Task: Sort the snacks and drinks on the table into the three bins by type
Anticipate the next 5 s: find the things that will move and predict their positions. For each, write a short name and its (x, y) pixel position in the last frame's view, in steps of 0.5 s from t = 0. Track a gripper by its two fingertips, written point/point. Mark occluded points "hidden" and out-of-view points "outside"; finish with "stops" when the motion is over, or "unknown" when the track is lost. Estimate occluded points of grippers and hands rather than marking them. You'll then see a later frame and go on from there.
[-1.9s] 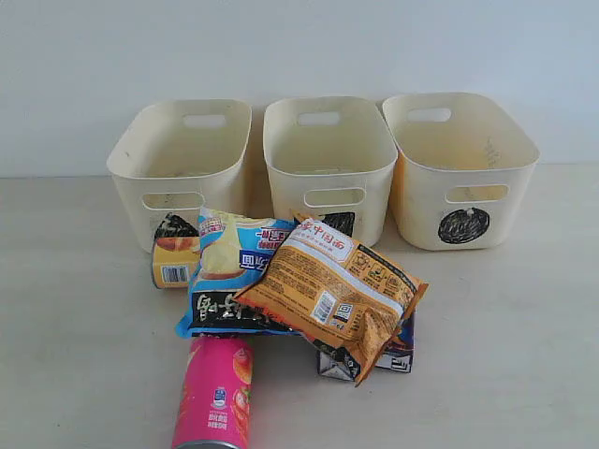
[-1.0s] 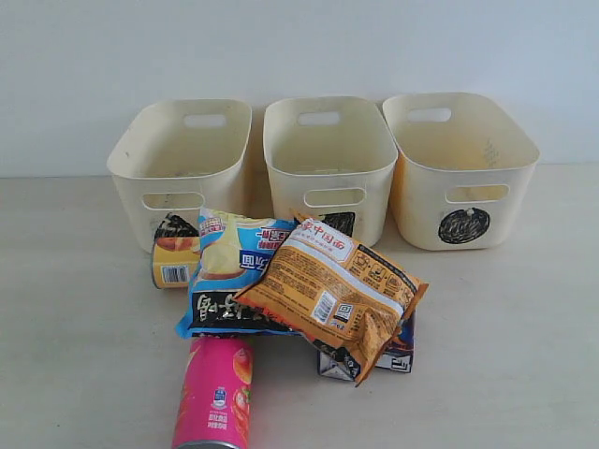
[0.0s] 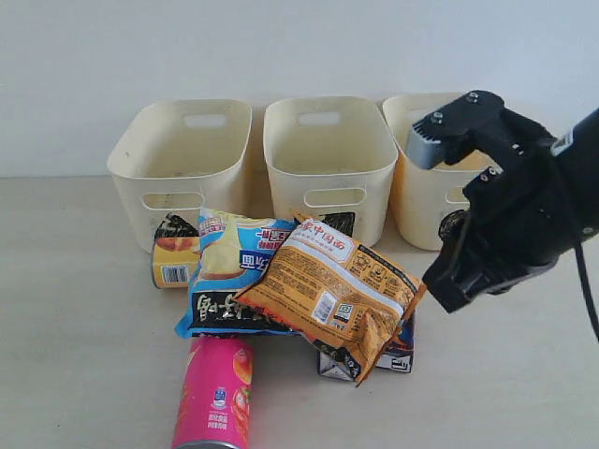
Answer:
robot's right gripper: (428, 289)/(436, 280) (401, 265)/(452, 263) (375, 260)/(416, 257) (359, 261)/(386, 253) (347, 273)/(367, 263) (347, 274)/(366, 264) (358, 272)/(360, 271) (388, 230)/(388, 229) (399, 274)/(431, 295) (377, 292)/(417, 332) (348, 280)/(390, 316)

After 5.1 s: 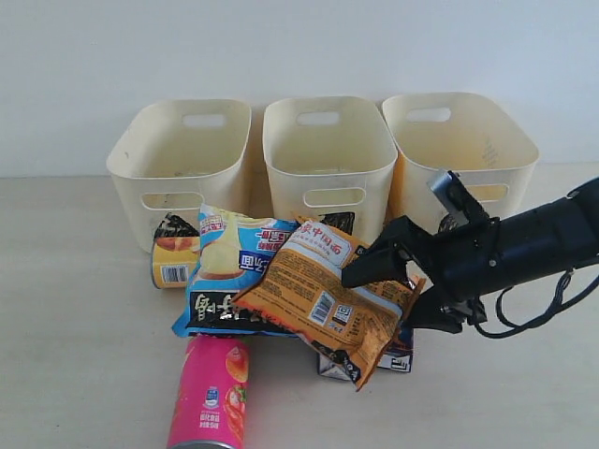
orange noodle packet: (329, 297) (318, 295) (309, 292) (325, 247) (352, 152) (424, 49) (476, 59) (466, 129) (470, 160) (470, 154) (470, 154)
blue noodle packet: (241, 276) (233, 276) (226, 294) (237, 302) stops
pink chips can: (213, 369) (201, 367) (157, 363) (148, 362) stops
robot's right gripper: (344, 281)/(386, 317) (317, 276)/(353, 315) (324, 275)/(335, 287) (344, 224)/(351, 235) (365, 127)/(370, 141) (454, 5)/(460, 21) (491, 41)/(503, 50) (486, 102)/(498, 109) (482, 86)/(520, 98) (538, 79)/(538, 79) (489, 136)/(489, 136)

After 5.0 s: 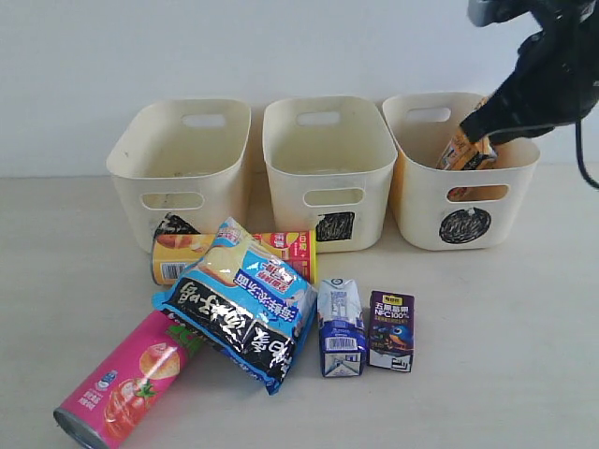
robot's right gripper: (489, 136)/(489, 136) (348, 233)/(348, 233) (252, 274)/(252, 274) (160, 377)/(219, 296) (166, 406)/(220, 325) (200, 337)/(243, 280) (132, 340)/(178, 291) (324, 321)/(338, 264) (97, 305)/(155, 276) (215, 317)/(263, 292) (274, 296)/(320, 261)

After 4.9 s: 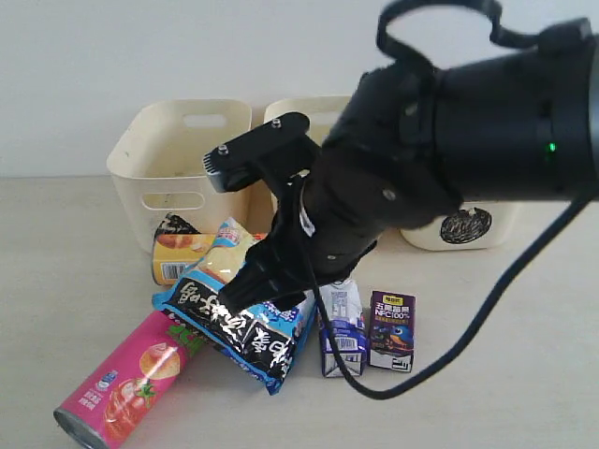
blue noodle packet: (240, 303) (240, 303) (240, 303) (240, 303) (240, 303) (240, 303) (241, 302) (245, 298) (275, 256) (318, 206) (443, 101)
robot's right gripper: (265, 291)/(313, 259) (159, 272)/(236, 232) (151, 287)/(224, 255) (137, 321)/(192, 259) (204, 367)/(253, 302) (200, 362)/(253, 301) (236, 365)/(280, 306) (246, 339)/(271, 305) (241, 301)/(258, 275) (291, 233)/(314, 200) (428, 129)/(456, 112)

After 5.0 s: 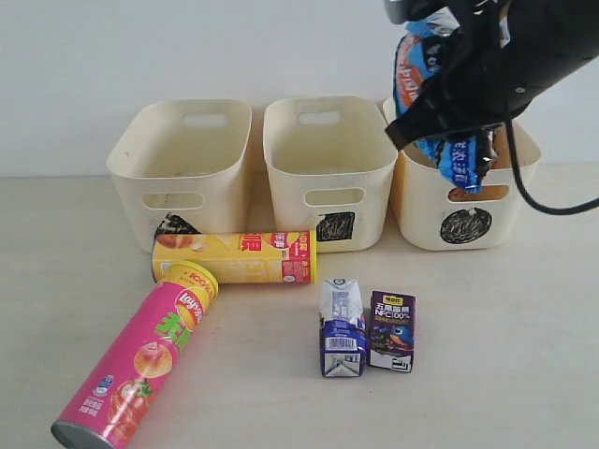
blue noodle packet: (443, 101) (466, 86) (444, 99) (440, 123) (437, 147) (435, 161) stops
robot's right gripper: (428, 129)/(456, 112) (449, 105)/(474, 96) (426, 115)/(448, 112) (407, 120)/(462, 115) (447, 96)/(472, 91) (481, 156)/(481, 156) (458, 200)/(459, 200) (403, 302)/(404, 301) (361, 293)/(418, 282) (369, 300)/(424, 291) (369, 319)/(423, 313)

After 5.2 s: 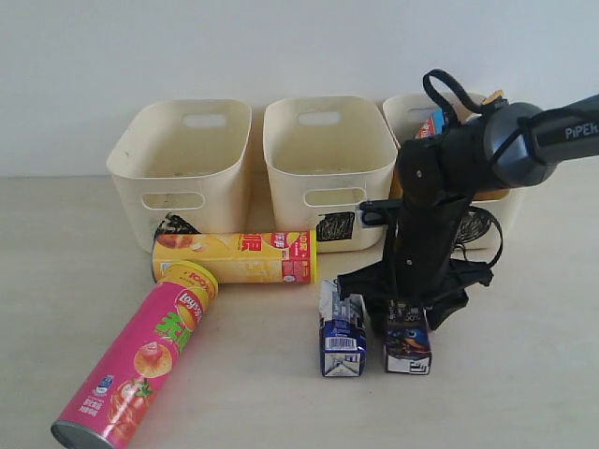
purple juice box: (407, 335) (430, 339) (419, 210) (353, 98) (331, 117) (341, 149) (351, 174) (360, 198) (360, 198) (360, 198) hidden
robot's right gripper: (376, 331)/(427, 325) (394, 343)/(429, 333) (386, 203)/(419, 188) (325, 85)/(358, 75) (307, 109)/(337, 100) (309, 131)/(351, 119) (312, 122)/(358, 108) (359, 140)/(368, 137) (409, 215)/(409, 215) (371, 303)/(374, 303) (283, 331)/(363, 309)

